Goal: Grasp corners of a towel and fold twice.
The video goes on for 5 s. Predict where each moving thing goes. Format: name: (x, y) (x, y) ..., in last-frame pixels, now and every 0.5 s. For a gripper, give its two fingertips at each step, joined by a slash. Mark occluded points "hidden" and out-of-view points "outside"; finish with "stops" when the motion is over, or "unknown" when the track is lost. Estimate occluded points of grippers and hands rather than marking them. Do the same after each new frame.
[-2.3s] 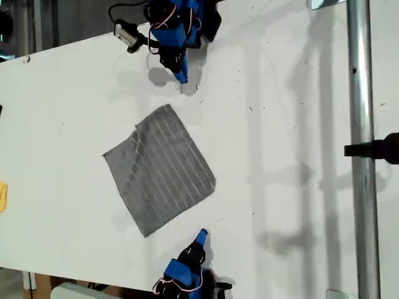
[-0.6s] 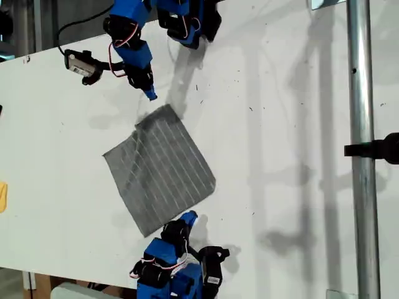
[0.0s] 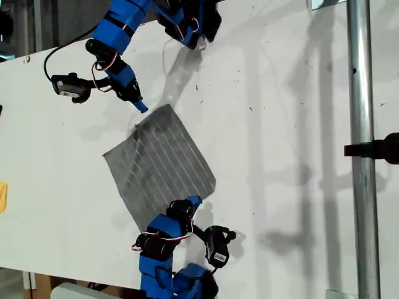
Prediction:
gray striped towel: (160, 169) (160, 169) (160, 169) (159, 167) (159, 165) (158, 164) (158, 164) (157, 164) (160, 162) (165, 157) (174, 153)
robot's left gripper: (198, 197)/(198, 197) (199, 198)/(199, 195) (199, 199)/(200, 196) (199, 200)/(199, 196) (200, 189)/(204, 175) (198, 180)/(203, 166) (204, 183)/(208, 169) (205, 185)/(207, 176) (204, 184)/(205, 184) (209, 183)/(209, 183) (214, 190)/(214, 190)
robot's right gripper: (140, 103)/(138, 95) (147, 106)/(139, 89) (161, 107)/(154, 94) (164, 109)/(163, 107) (164, 109)/(164, 109) (165, 109)/(165, 109) (165, 112)/(165, 112) (166, 112)/(166, 111) (166, 111)/(165, 111) (173, 102)/(173, 102) (171, 108)/(171, 107)

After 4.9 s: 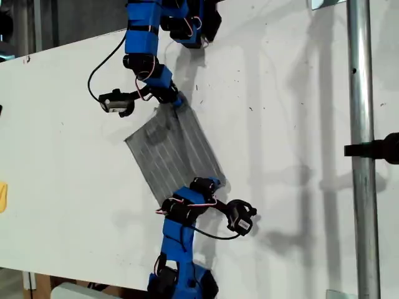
gray striped towel: (175, 151) (169, 156) (162, 161) (155, 165) (158, 165) (157, 162) (156, 159) (156, 159) (156, 159) (159, 160) (175, 114)
robot's left gripper: (216, 187)/(216, 186) (187, 197)/(187, 197) (157, 207)/(157, 206) (169, 204)/(169, 201) (179, 207)/(179, 201) (177, 222)/(178, 208) (187, 240)/(186, 231) (206, 236)/(206, 236) (208, 234)/(208, 234) (207, 234)/(207, 234) (204, 232)/(204, 232)
robot's right gripper: (176, 102)/(176, 102) (153, 128)/(153, 128) (123, 141)/(123, 141) (138, 131)/(138, 131) (144, 133)/(143, 130) (142, 117)/(137, 99) (141, 87)/(141, 63) (146, 72)/(153, 48) (141, 100)/(142, 77) (149, 123)/(148, 121) (157, 82)/(156, 81)

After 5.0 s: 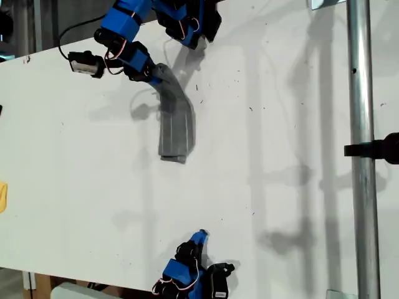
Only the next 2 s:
gray striped towel: (175, 114) (179, 126) (177, 130) stops
robot's right gripper: (157, 82)/(156, 81) (165, 134)/(164, 131) (148, 136)/(150, 126) (159, 80)/(159, 80) (177, 80)/(179, 75)

